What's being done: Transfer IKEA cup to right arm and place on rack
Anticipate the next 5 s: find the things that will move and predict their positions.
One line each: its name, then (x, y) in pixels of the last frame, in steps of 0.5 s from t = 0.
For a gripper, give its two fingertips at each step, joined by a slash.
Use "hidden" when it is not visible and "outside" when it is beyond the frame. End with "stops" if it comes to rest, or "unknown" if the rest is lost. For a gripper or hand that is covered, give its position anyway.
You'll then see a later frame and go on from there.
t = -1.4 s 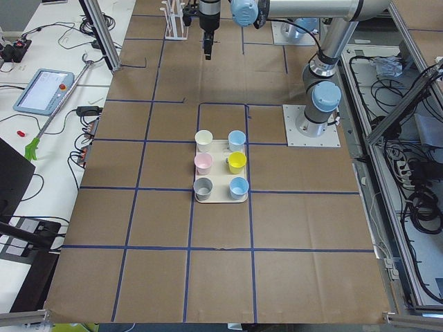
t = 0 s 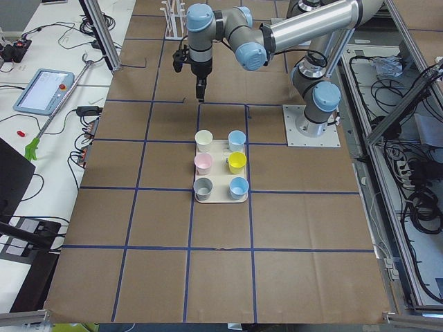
cream white cup: (204, 140) (204, 140) (204, 140) (204, 140) (204, 140) (204, 140) (205, 141) (204, 139) (197, 130) (191, 114) (178, 87)
robot's left gripper: (202, 102)/(204, 86) (197, 115)/(199, 99) (196, 131)/(198, 115) (206, 138)/(206, 122) (208, 139)/(208, 124) (208, 140)/(208, 126) (208, 138)/(208, 131) (207, 135)/(207, 135) (198, 123)/(198, 122) (193, 106)/(193, 105) (181, 86)/(182, 85)
robot's right gripper: (220, 0)/outside (220, 0)/outside (220, 0)/outside (220, 0)/outside (219, 1)/outside (213, 6)/outside (203, 7)/(209, 6) (196, 6)/(202, 11) (192, 0)/(199, 10) outside/(199, 13) outside/(197, 13)

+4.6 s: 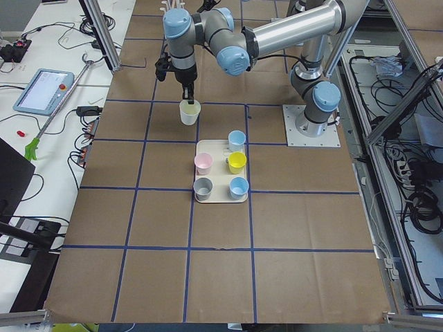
cream white cup: (190, 111) (176, 82) (166, 56) (166, 41) (170, 29) (178, 27) (184, 25) stops
robot's left gripper: (192, 104)/(192, 103) (178, 80)/(178, 79) (168, 42)/(168, 42) (169, 30)/(169, 29) (179, 26)/(179, 26) (188, 28)/(189, 28) (194, 25)/(194, 25) stops
robot's right gripper: outside/(198, 13) outside/(197, 12) outside/(197, 12) outside/(196, 13) (191, 1)/(199, 18) (189, 3)/(198, 19) (190, 6)/(199, 22) (189, 7)/(199, 23) (187, 7)/(196, 23) (183, 12)/(192, 28) (178, 13)/(187, 29)

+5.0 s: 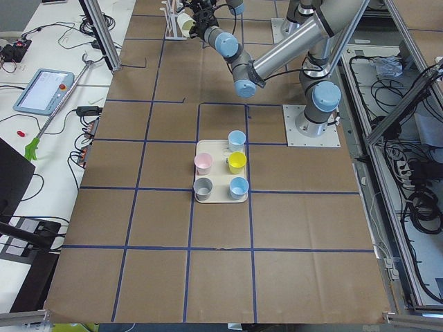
cream white cup: (186, 24) (186, 24) (186, 24) (187, 24) (187, 24) (188, 24) (183, 18) (177, 12) (171, 6) (165, 4) (160, 1)
robot's left gripper: (195, 24)/(196, 24) (195, 24)/(196, 23) (195, 23)/(196, 23) (195, 23)/(196, 23) (190, 25)/(199, 20) (185, 29)/(202, 20) (177, 41)/(192, 30) (171, 59)/(183, 46) (174, 60)/(182, 46) (194, 54)/(197, 40) (208, 59)/(210, 45)
robot's right gripper: (178, 13)/(187, 29) (175, 16)/(184, 31) (175, 19)/(184, 32) (176, 21)/(182, 31) (176, 22)/(182, 31) (176, 21)/(182, 31) (173, 18)/(179, 27) (166, 9)/(171, 18) outside/(162, 2) outside outside

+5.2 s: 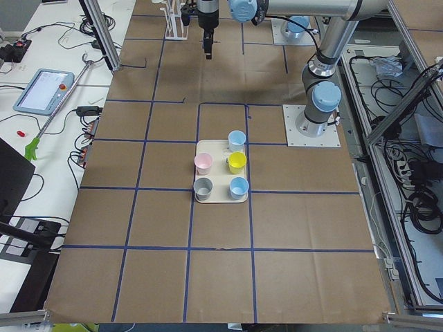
cream white cup: (158, 0) (161, 3) (163, 9) (164, 15) stops
light blue cup: (237, 140) (237, 140) (237, 140) (237, 140) (237, 140) (237, 140) (237, 140) (237, 140) (237, 141) (234, 141) (226, 136)
robot's left gripper: (209, 60)/(211, 46) (211, 69)/(212, 55) (217, 94)/(217, 78) (230, 118)/(230, 101) (238, 124)/(237, 107) (238, 130)/(238, 114) (237, 137)/(236, 122) (238, 141)/(238, 126) (238, 139)/(238, 131) (235, 135)/(235, 135) (226, 128)/(226, 128)
robot's right gripper: outside outside (154, 1)/outside (155, 3)/outside outside outside outside outside outside/(181, 0) outside/(184, 3) outside/(184, 2)

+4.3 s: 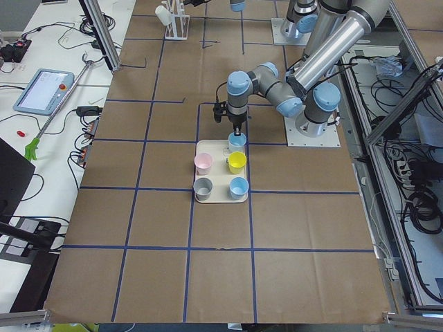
light blue cup: (237, 142) (229, 138) (213, 124) (190, 103) (170, 83) (159, 64) (162, 50) (175, 40) (180, 35) (184, 31) (186, 28)
robot's left gripper: (237, 135)/(237, 135) (231, 132)/(231, 132) (217, 120)/(217, 119) (194, 103)/(194, 102) (170, 74)/(170, 74) (160, 57)/(160, 57) (172, 46)/(173, 45) (184, 40)/(185, 40) (192, 30)/(192, 30) (194, 30)/(194, 29) (196, 28)/(196, 28)
robot's right gripper: outside/(184, 3) outside/(184, 3) outside/(184, 2) outside/(187, 2) outside/(189, 4) outside/(190, 6) outside/(190, 6) outside/(189, 5) outside/(189, 5) outside/(190, 8) (187, 2)/(195, 18)

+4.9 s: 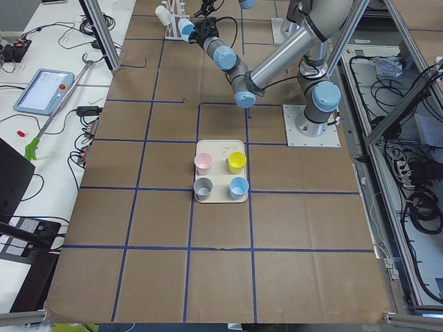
robot's right gripper: outside/(194, 16) (190, 8)/(199, 24) (190, 13)/(200, 28) (186, 16)/(197, 31) (183, 18)/(194, 33) (182, 20)/(193, 34) (181, 22)/(192, 36) (180, 21)/(191, 35) stops

